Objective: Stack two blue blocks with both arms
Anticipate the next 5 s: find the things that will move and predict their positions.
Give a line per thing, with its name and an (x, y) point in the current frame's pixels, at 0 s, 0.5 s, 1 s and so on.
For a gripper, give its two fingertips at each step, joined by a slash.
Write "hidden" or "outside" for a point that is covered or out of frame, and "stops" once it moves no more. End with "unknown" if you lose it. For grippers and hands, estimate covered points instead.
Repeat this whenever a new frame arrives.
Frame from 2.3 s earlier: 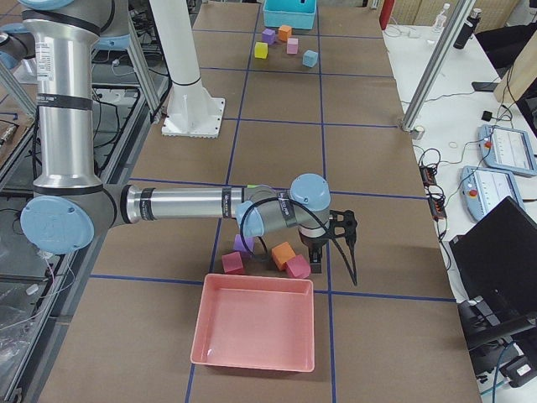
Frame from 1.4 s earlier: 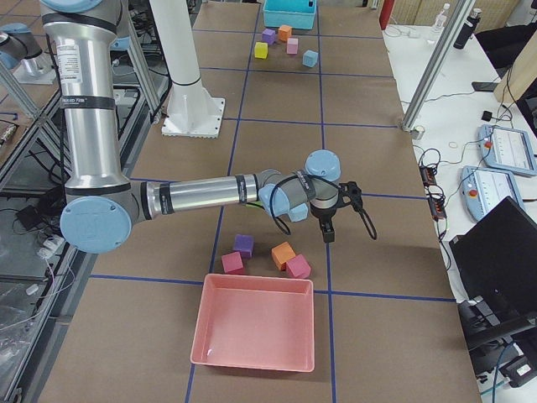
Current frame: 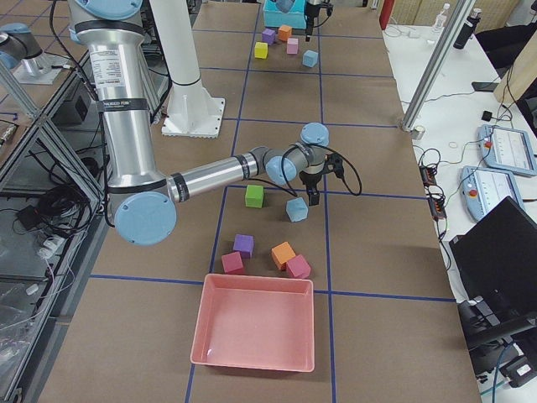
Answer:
robot's left gripper: (306, 34)/(306, 42) (305, 40)/(305, 48) (310, 45)/(307, 53) (311, 46)/(308, 54) (312, 46)/(308, 54) (312, 46)/(309, 55) (314, 49)/(310, 57) (313, 50)/(309, 58) (312, 50)/(308, 58) (310, 53)/(306, 61) (308, 57)/(306, 62)
robot's right gripper: (305, 185)/(311, 204) (299, 189)/(306, 208) (296, 192)/(303, 211) (294, 195)/(302, 214) (293, 196)/(301, 214) (292, 201)/(300, 219) stops

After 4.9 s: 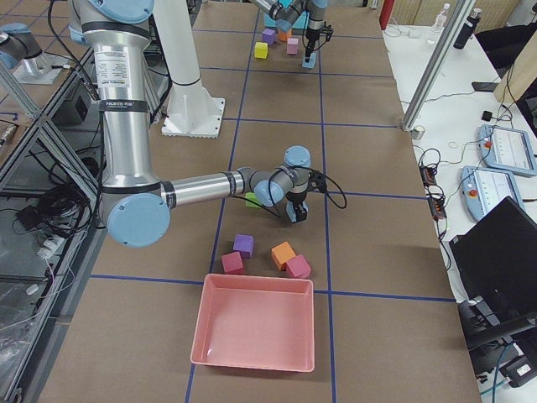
light blue block: (296, 211) (298, 207) (300, 193) (305, 162) (307, 134) (305, 126) (302, 118) (299, 112) (294, 116) stops
robot's left gripper: (309, 56)/(306, 62) (308, 57)/(306, 62) (310, 57)/(308, 61) (313, 55)/(313, 60) (315, 55)/(317, 60) (317, 55)/(319, 60) (315, 55)/(318, 60) (313, 57)/(316, 62) (313, 58)/(316, 63) (313, 58)/(316, 63) (311, 63)/(314, 68)
robot's right gripper: (291, 204)/(299, 220) (293, 204)/(298, 215) (299, 193)/(305, 203) (308, 157)/(313, 167) (304, 129)/(306, 139) (307, 118)/(307, 127) (305, 112)/(304, 121) (298, 110)/(297, 118) (293, 115)/(292, 123) (294, 113)/(293, 122) (306, 104)/(305, 118)

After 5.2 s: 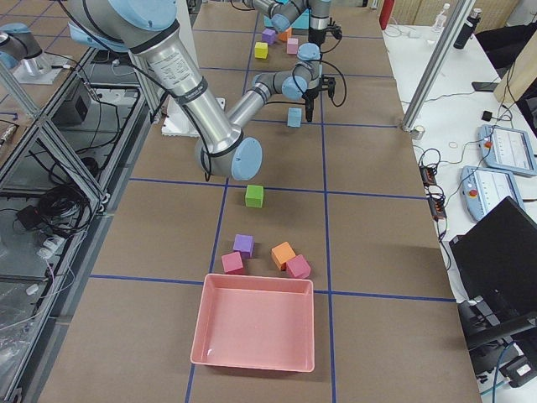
robot's left gripper: (310, 69)/(313, 74) (307, 87)/(307, 92) (302, 97)/(300, 103) (297, 101)/(295, 107) (295, 101)/(294, 108) (296, 100)/(295, 108) (298, 95)/(297, 105) (314, 72)/(314, 81) (331, 31)/(328, 38) (323, 5)/(320, 13) (303, 1)/(301, 8)
robot's right gripper: (311, 106)/(310, 122) (320, 118)/(321, 134) (323, 127)/(323, 144) (323, 128)/(323, 145) (323, 129)/(323, 145) (323, 129)/(323, 145) (325, 127)/(326, 144) (337, 137)/(340, 154) (352, 184)/(356, 206) (325, 228)/(325, 256) (289, 240)/(286, 269)

